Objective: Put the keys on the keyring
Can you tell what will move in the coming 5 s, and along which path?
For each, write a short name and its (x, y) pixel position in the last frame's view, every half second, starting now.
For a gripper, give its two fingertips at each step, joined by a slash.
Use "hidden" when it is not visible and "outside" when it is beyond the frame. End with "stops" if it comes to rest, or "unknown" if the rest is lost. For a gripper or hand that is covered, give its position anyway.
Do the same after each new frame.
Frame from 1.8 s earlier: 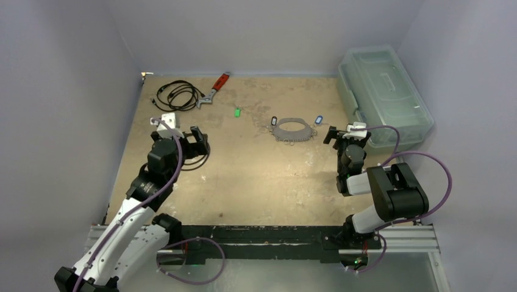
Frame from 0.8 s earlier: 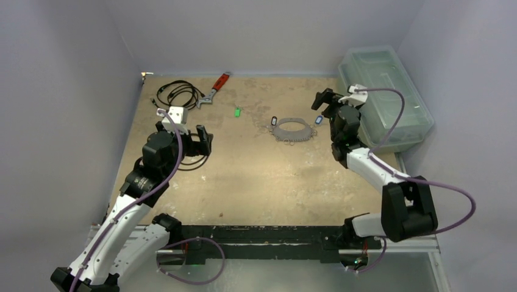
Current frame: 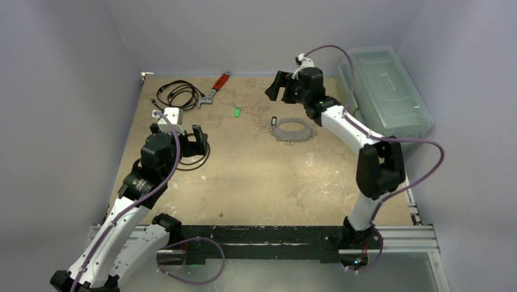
large metal keyring plate: (292, 130) (292, 130) (292, 130) (292, 130) (292, 130) (292, 130) (292, 131) (291, 132) (289, 136) (288, 141) (288, 143)
black key tag: (274, 121) hidden hidden (274, 121) (274, 121) (274, 121) (274, 121) (274, 121) (272, 125) (270, 132) (270, 133)
robot's right gripper: (266, 92)/(284, 93) (248, 99)/(266, 98) (273, 133)/(285, 132) (279, 133)/(287, 132) (281, 134)/(288, 133) (281, 138)/(288, 138) (281, 139)/(286, 139) (283, 140)/(286, 139) (287, 145)/(287, 145) (286, 155)/(293, 155) (282, 150)/(287, 152)

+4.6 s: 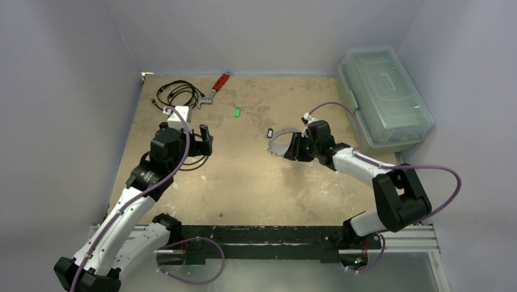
large metal keyring plate: (288, 143) (288, 143) (288, 143) (288, 143) (288, 143) (288, 143) (289, 142) (290, 141) (288, 143) (284, 149) (271, 162)
black key tag: (270, 133) (270, 133) (270, 133) (270, 133) (270, 133) (270, 133) (270, 133) (271, 134) (271, 138) (267, 152) (252, 161)
robot's left gripper: (185, 135)/(211, 137) (185, 135)/(211, 137) (185, 135)/(210, 137) (184, 135)/(210, 137) (184, 135)/(210, 137) (184, 135)/(210, 137) (184, 135)/(210, 137) (185, 135)/(210, 137) (185, 135)/(210, 137) (186, 135)/(212, 137) (199, 135)/(221, 142)
robot's right gripper: (285, 155)/(292, 156) (281, 151)/(286, 152) (281, 153)/(285, 155) (281, 153)/(287, 155) (284, 156)/(290, 158) (284, 155)/(288, 157) (287, 153)/(288, 153) (291, 150)/(291, 150) (289, 148)/(289, 148) (283, 147)/(283, 147) (271, 153)/(271, 153)

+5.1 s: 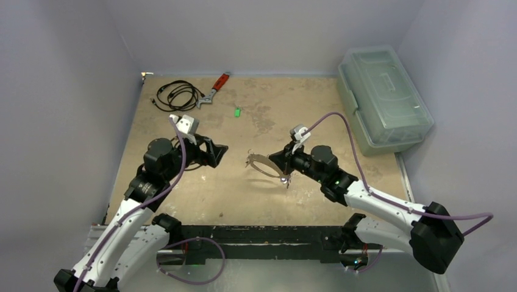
large metal keyring plate: (267, 166) (258, 171) (255, 174) (254, 172) (249, 169) (245, 174) (240, 180) stops
black key tag: (247, 163) (235, 178) (236, 183) (238, 190) (239, 193) (236, 200) (230, 200) (222, 198) (230, 191) (227, 187) (222, 188)
blue key tag: (284, 180) (281, 180) (278, 178) (273, 173) hidden (260, 172) (259, 177) (256, 179) hidden hidden (262, 184)
robot's left gripper: (207, 137)/(226, 146) (223, 141)/(234, 153) (232, 148)/(237, 157) (238, 156)/(242, 165) (238, 158)/(241, 167) (237, 157)/(240, 165) (238, 158)/(240, 165) (240, 161)/(242, 167) (241, 163)/(243, 170) stops
robot's right gripper: (269, 156)/(269, 156) (263, 161)/(263, 161) (261, 163)/(261, 163) (254, 157)/(254, 157) (248, 155)/(248, 155) (243, 161)/(243, 161) (241, 162)/(241, 162) stops

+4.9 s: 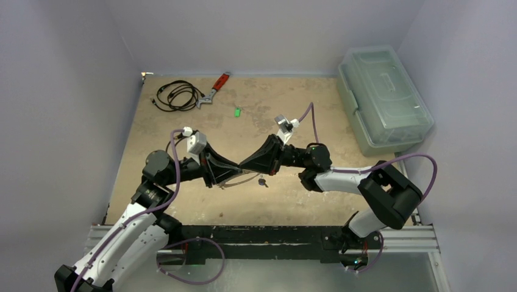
large metal keyring plate: (240, 177) (242, 192) (231, 186) stops
black key tag: (222, 186) (219, 196) (203, 183) stops
blue key tag: (262, 181) (265, 201) (251, 202) stops
robot's left gripper: (241, 166)/(242, 169) (236, 158)/(236, 159) (229, 150)/(233, 153) (215, 147)/(228, 152) (214, 149)/(228, 152) (198, 143)/(219, 148) stops
robot's right gripper: (240, 165)/(240, 165) (248, 165)/(245, 153) (249, 157)/(255, 148) (249, 157)/(262, 149) (247, 160)/(257, 152) (235, 166)/(242, 160) (229, 170)/(236, 164) (232, 171)/(237, 167) stops

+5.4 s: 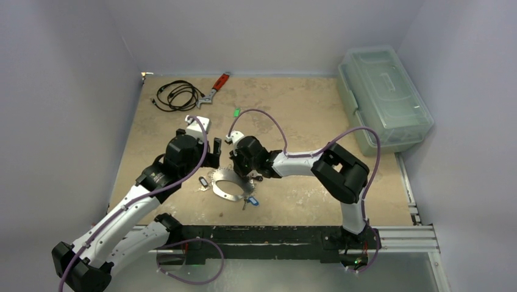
large metal keyring plate: (232, 185) (242, 185) (250, 176) (247, 181) stops
black key tag: (203, 182) (213, 182) (233, 177) (225, 188) (221, 195) (225, 195) (223, 195) (228, 190) (228, 196) stops
blue key tag: (254, 201) (259, 206) (263, 185) (267, 185) (265, 184) (262, 184) (268, 183) (268, 179) (267, 183) (268, 184) (271, 188)
robot's left gripper: (196, 144)/(219, 151) (202, 145)/(223, 153) (215, 143)/(232, 158) (222, 147)/(236, 164) (234, 155)/(242, 175) (242, 164)/(246, 179) (246, 166)/(248, 177) (248, 166)/(249, 174) (247, 162)/(250, 176) (249, 169)/(249, 171) (248, 170)/(248, 172)
robot's right gripper: (235, 168)/(235, 168) (246, 167)/(246, 167) (252, 167)/(252, 167) (247, 172)/(247, 172) (244, 169)/(244, 169) (245, 167)/(245, 167) (246, 167)/(246, 167) (246, 168)/(246, 168) (245, 169)/(245, 169) (245, 168)/(245, 168) (244, 172)/(245, 151)

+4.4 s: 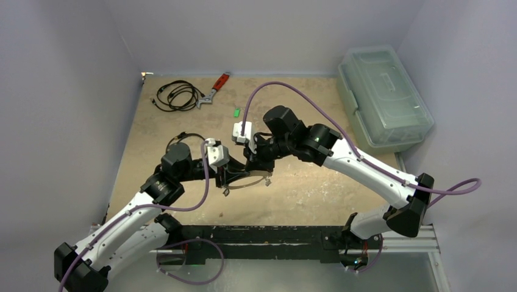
blue key tag: (267, 182) (270, 187) (270, 190) (270, 192) (271, 194) (271, 194) (269, 190) (268, 188) (267, 183) hidden (268, 179)
robot's right gripper: (245, 168)/(245, 168) (244, 172)/(245, 156) (255, 185)/(251, 156) (251, 179)/(251, 161) (247, 171)/(248, 161) (246, 175)/(246, 164) (244, 177)/(244, 169) (243, 173)/(243, 172) (242, 167)/(242, 167) (246, 163)/(246, 163) (243, 162)/(243, 162)

